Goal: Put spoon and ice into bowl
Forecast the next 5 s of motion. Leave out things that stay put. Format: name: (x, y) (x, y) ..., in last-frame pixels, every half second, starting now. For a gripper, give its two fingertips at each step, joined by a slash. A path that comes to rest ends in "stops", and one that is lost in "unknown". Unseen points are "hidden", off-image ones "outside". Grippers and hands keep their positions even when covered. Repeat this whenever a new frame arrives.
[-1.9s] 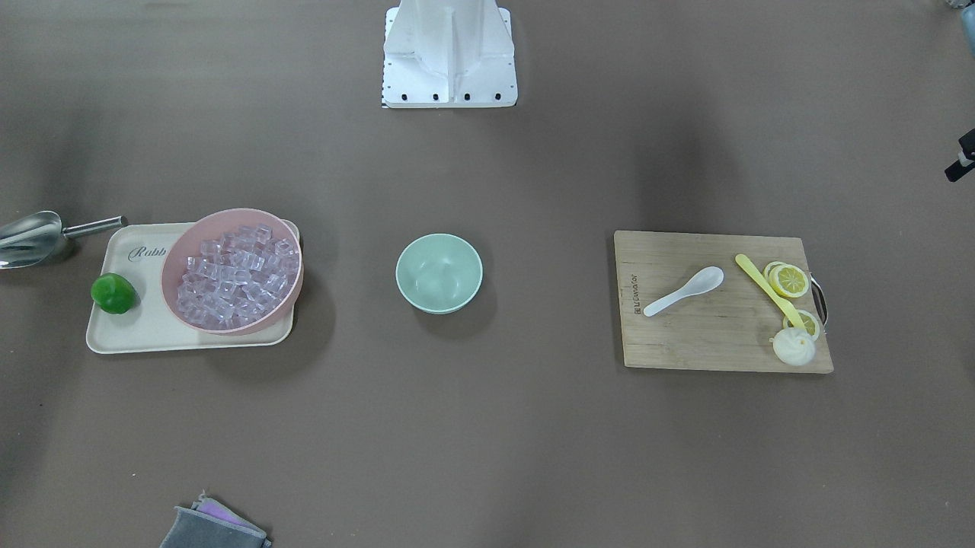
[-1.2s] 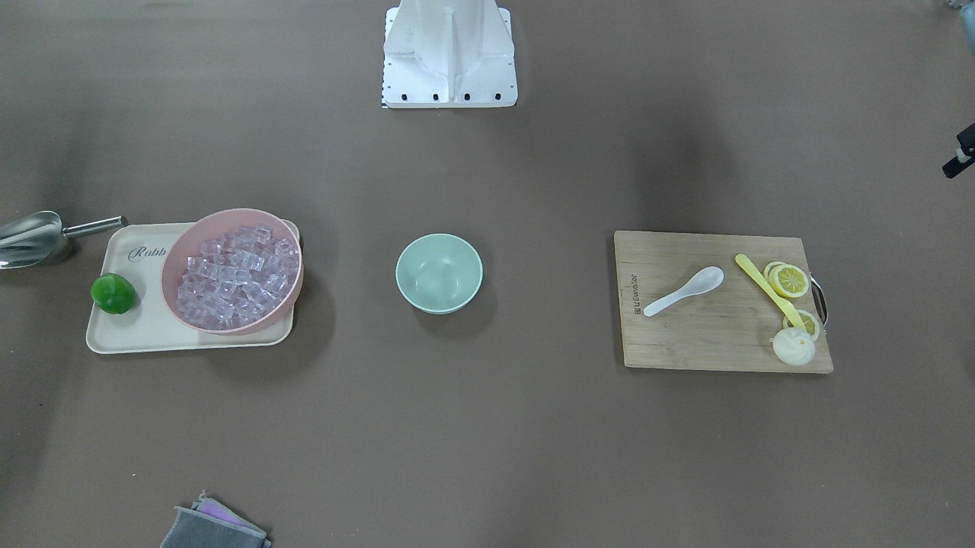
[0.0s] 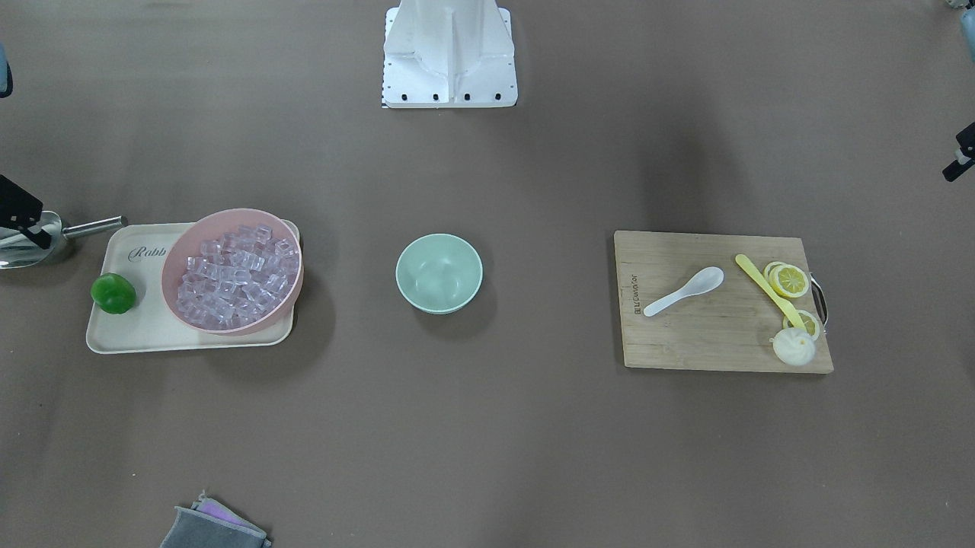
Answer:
clear ice cube: (251, 265) (251, 265) (251, 265) (251, 265) (251, 265) (251, 265) (251, 265) (261, 264) (312, 260) (363, 255) (403, 256)
robot's left gripper: outside/(950, 179) outside/(950, 185) outside/(942, 191) outside/(940, 190) outside/(939, 189) outside/(939, 189) outside/(939, 189) outside/(939, 189) outside/(940, 192) (922, 246)/(874, 241) (799, 292)/(744, 285)
robot's right gripper: (48, 245)/outside (159, 232)/(94, 257) (266, 222)/(213, 234) (277, 232)/(240, 232) (270, 255)/(237, 251) (271, 267)/(236, 262) (267, 271)/(237, 265) (261, 270)/(246, 267) (264, 261)/(248, 259) (345, 262)/(329, 259) (426, 262)/(410, 259)

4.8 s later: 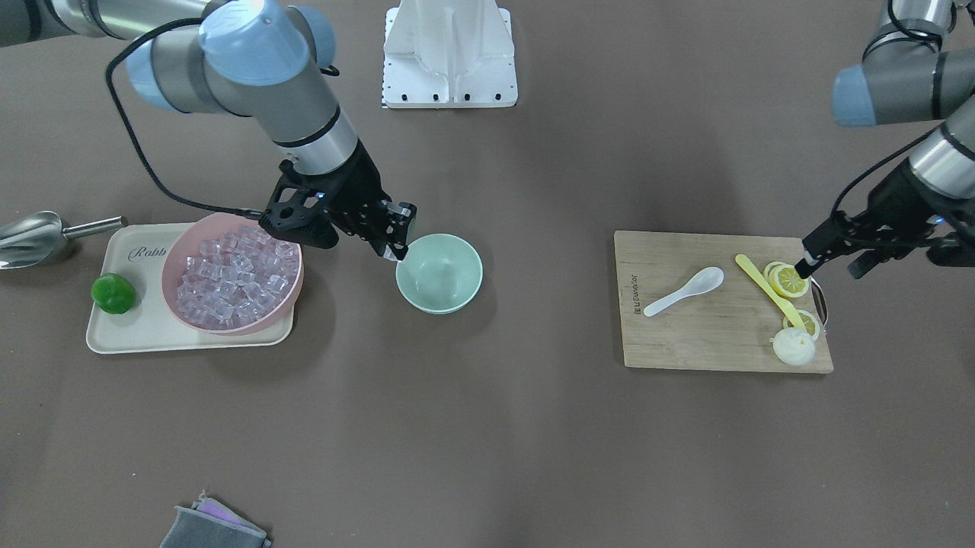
white spoon: (686, 291) (686, 291) (686, 291) (686, 291) (686, 291) (684, 290) (664, 286) (633, 283) (556, 288) (478, 294) (436, 296)
clear ice cube: (392, 253) (418, 261) (434, 268) (434, 272) (434, 272) (434, 272) (434, 272) (434, 272) hidden hidden hidden
robot's left gripper: (849, 276)/(799, 275) (773, 307)/(716, 288) (724, 311)/(677, 285) (690, 308)/(653, 278) (690, 316)/(661, 289) (688, 311)/(662, 286) (678, 301)/(668, 292) (621, 287)/(614, 280) (496, 268)/(487, 262) (438, 288)/(429, 282) (460, 294)/(418, 268)
robot's right gripper: (403, 260)/(386, 257) (438, 264)/(422, 262) (455, 258)/(409, 252) (382, 259)/(327, 246) (264, 242)/(212, 228) (220, 227)/(171, 213) (202, 222)/(153, 208) (162, 222)/(113, 211) (73, 225)/(14, 218) (19, 220)/outside (4, 212)/outside

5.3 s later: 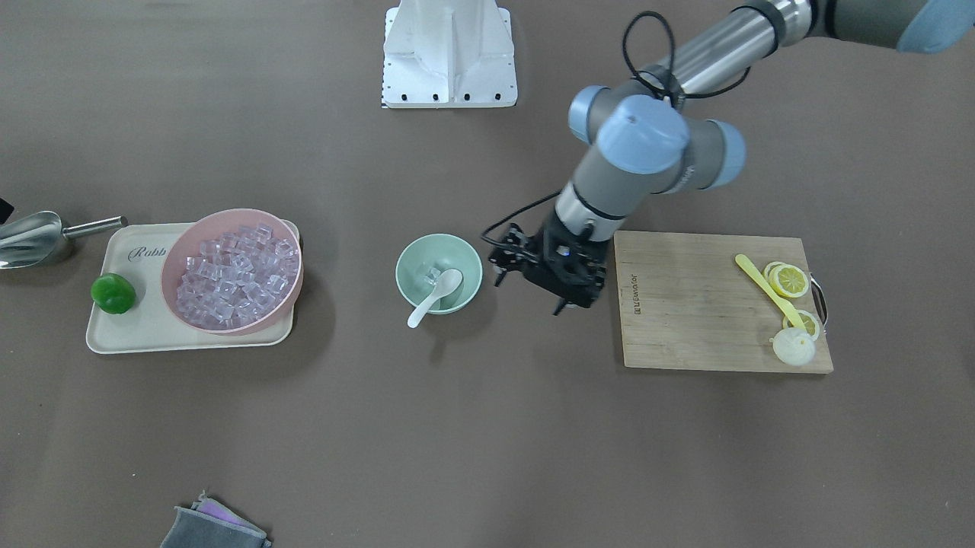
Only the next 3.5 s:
robot's left gripper: (553, 312)/(500, 285) (823, 345)/(758, 323) outside outside outside outside outside outside
robot's right gripper: (6, 216)/outside outside outside outside outside stops

